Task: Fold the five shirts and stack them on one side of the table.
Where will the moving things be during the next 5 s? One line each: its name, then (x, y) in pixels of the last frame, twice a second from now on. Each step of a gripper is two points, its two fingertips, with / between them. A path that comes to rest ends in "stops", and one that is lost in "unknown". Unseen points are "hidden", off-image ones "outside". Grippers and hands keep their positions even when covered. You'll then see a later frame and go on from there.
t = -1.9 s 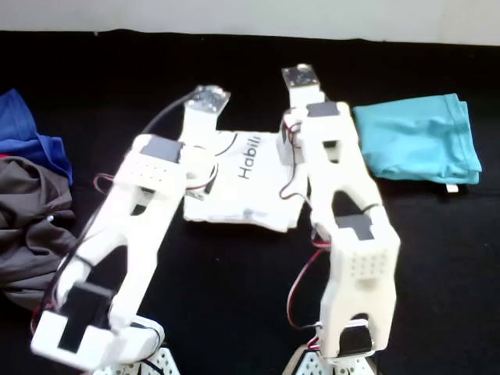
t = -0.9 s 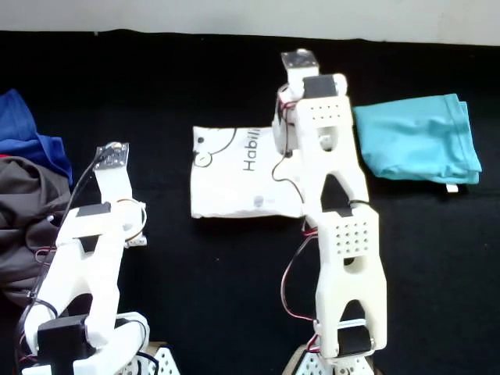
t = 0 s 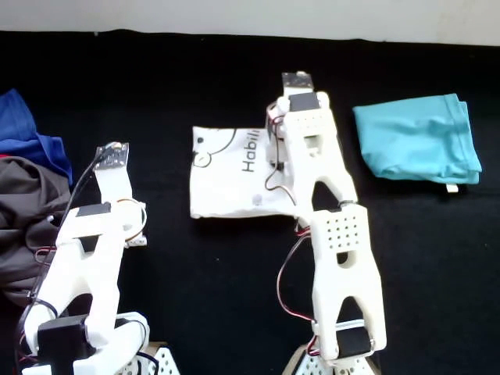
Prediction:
white printed shirt: (253, 173) (282, 166) (331, 163) (350, 158) (381, 142) (403, 132) (409, 132) stops
right gripper: (289, 164)/(298, 162) (324, 150)/(331, 150) (375, 148)/(381, 149) (392, 137)/(399, 138) (420, 114)/(427, 115) (443, 108)/(450, 109) (450, 114)/(458, 114) (457, 106)/(478, 105) (453, 90)/(475, 90) (424, 91)/(447, 89) (368, 180)/(386, 178)

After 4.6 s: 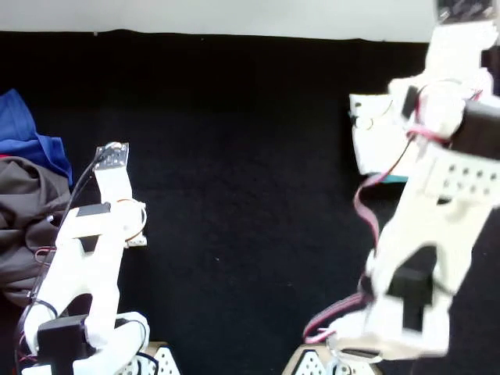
gray printed shirt: (31, 233) (31, 233) (31, 233) (31, 232) (31, 231) (52, 224) (104, 208) (157, 192) (181, 195) (166, 210) (165, 210)
left gripper: (130, 240)/(120, 240) (130, 240)/(120, 240) (130, 240)/(120, 240) (101, 235)/(84, 231) (73, 230)/(49, 222) (80, 207)/(54, 198) (139, 158)/(120, 151) (198, 108)/(186, 103) (177, 109)/(167, 105) (62, 210)/(55, 209) (56, 217)/(49, 216)
right gripper: (414, 92)/(437, 91) (352, 212)/(368, 209) (335, 277)/(346, 274) (336, 275)/(346, 272) (336, 273)/(347, 271) (337, 272)/(347, 269) (337, 271)/(347, 269) (337, 270)/(348, 268) (337, 270)/(348, 268) (337, 257)/(349, 254) (255, 184)/(273, 173)

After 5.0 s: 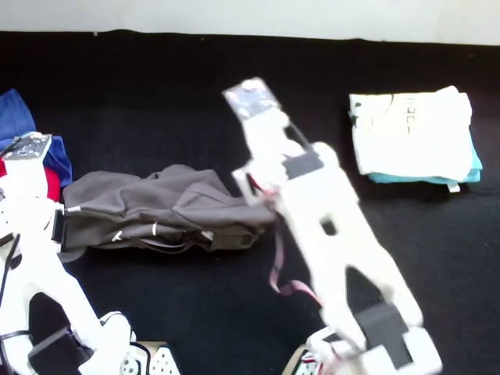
gray printed shirt: (165, 210) (158, 213) (158, 215) (159, 215) (175, 209) (215, 192) (255, 166) (265, 130) (264, 139) (261, 158) (252, 193)
left gripper: (56, 217)/(49, 216) (41, 230)/(34, 228) (35, 233)/(28, 232) (34, 234)/(27, 232) (47, 221)/(40, 220) (82, 190)/(74, 188) (107, 149)/(100, 146) (78, 118)/(70, 116) (65, 127)/(56, 125) (55, 146)/(45, 145) (17, 190)/(5, 185)
right gripper: (255, 184)/(273, 173) (214, 230)/(234, 212) (222, 223)/(245, 206) (233, 230)/(248, 218) (261, 212)/(268, 207) (317, 154)/(325, 151) (376, 87)/(386, 84) (405, 40)/(417, 38) (413, 55)/(427, 51) (417, 85)/(432, 80) (435, 144)/(454, 143)

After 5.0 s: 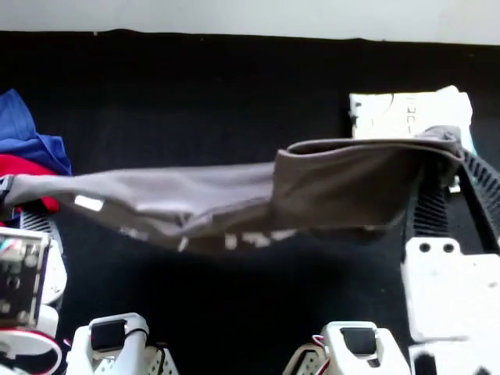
gray printed shirt: (252, 193) (234, 207) (228, 159) (230, 179) (230, 182) (227, 166) (226, 168) (223, 174) stops
left gripper: (17, 190)/(5, 185) (70, 129)/(59, 126) (93, 68)/(84, 66) (115, 115)/(108, 113) (120, 128)/(113, 126) (108, 94)/(101, 93) (115, 104)/(107, 103) (119, 110)/(112, 109) stops
right gripper: (435, 144)/(454, 143) (378, 101)/(393, 98) (351, 68)/(360, 66) (335, 108)/(344, 105) (328, 109)/(337, 106) (318, 76)/(326, 74) (312, 75)/(320, 73) (298, 92)/(305, 88) (289, 99)/(296, 95) (311, 93)/(319, 90) (299, 111)/(306, 107)

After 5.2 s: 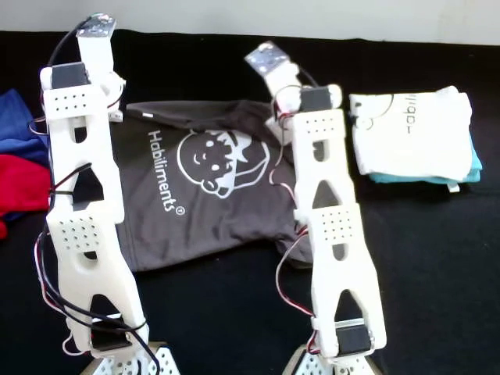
gray printed shirt: (221, 180) (225, 184) (234, 189) (240, 197) (242, 202) (242, 206) (240, 206) (239, 206) (232, 166) stops
left gripper: (117, 110)/(110, 109) (119, 116)/(112, 116) (131, 152)/(124, 151) (132, 187)/(125, 185) (136, 214)/(128, 211) (137, 225)/(122, 220) (141, 212)/(128, 207) (145, 192)/(136, 189) (139, 148)/(132, 145) (134, 169)/(127, 166) (132, 205)/(125, 202)
right gripper: (284, 125)/(291, 120) (316, 123)/(323, 120) (336, 112)/(343, 109) (347, 122)/(355, 120) (348, 160)/(356, 158) (346, 205)/(358, 202) (329, 197)/(339, 194) (307, 176)/(316, 173) (302, 137)/(310, 134) (305, 136)/(313, 133) (312, 109)/(320, 105)

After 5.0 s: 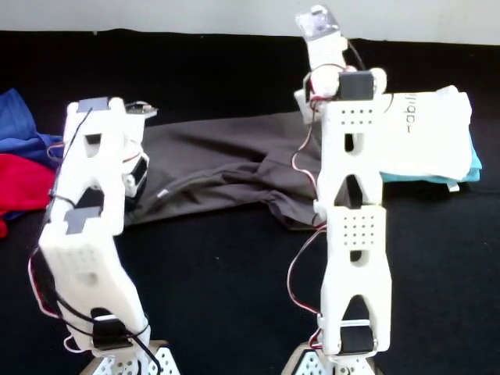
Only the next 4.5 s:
left gripper: (132, 205)/(125, 202) (121, 197)/(114, 194) (135, 202)/(128, 199) (138, 204)/(131, 201) stops
right gripper: (312, 109)/(320, 105) (298, 141)/(306, 138) (289, 157)/(297, 154) (283, 191)/(291, 187) (267, 215)/(275, 210) (261, 180)/(268, 176) (258, 166)/(265, 162) (274, 185)/(282, 181) (292, 176)/(299, 172) (300, 184)/(308, 180)

